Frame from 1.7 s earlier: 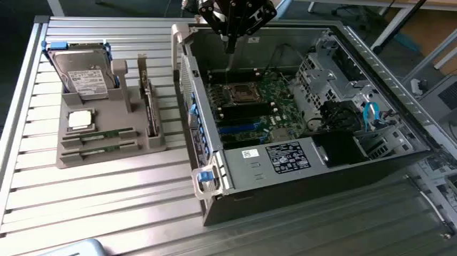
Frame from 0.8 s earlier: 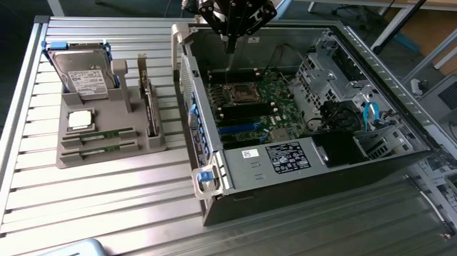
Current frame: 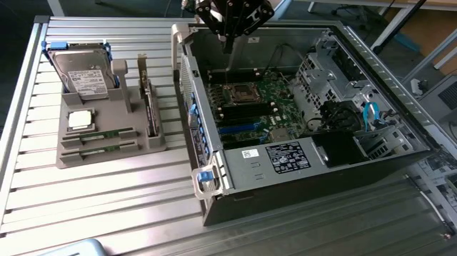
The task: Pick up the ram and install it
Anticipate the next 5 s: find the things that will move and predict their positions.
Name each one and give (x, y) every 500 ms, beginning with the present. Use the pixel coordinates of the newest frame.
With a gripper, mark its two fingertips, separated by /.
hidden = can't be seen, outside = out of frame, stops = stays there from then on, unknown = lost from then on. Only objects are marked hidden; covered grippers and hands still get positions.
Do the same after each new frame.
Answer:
gripper: (226, 50)/(226, 50) (222, 50)/(221, 50) (217, 50)/(216, 50) (211, 50)/(211, 50) (206, 51)/(206, 51) (200, 51)/(200, 51) (192, 51)/(192, 51) (186, 51)/(186, 51) (180, 51)/(180, 51) (174, 51)/(174, 51) (168, 52)/(168, 52)

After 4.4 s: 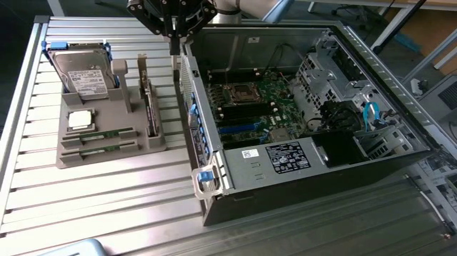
gripper: (176, 51)/(175, 51) (169, 52)/(169, 51) (164, 52)/(163, 52) (157, 52)/(156, 52) (150, 52)/(149, 52) (142, 52)/(141, 52) (132, 53)/(132, 53) (122, 53)/(122, 53) (112, 53)/(111, 53) (101, 53)/(101, 53) (93, 54)/(92, 54)

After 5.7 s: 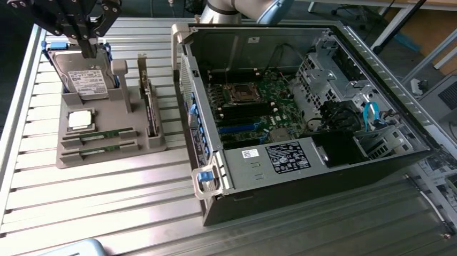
gripper: (91, 54)/(91, 54) (84, 54)/(84, 54) (76, 54)/(75, 54) (75, 54)/(75, 54) (75, 54)/(75, 54) (75, 55)/(74, 55) (75, 57)/(74, 57) stops

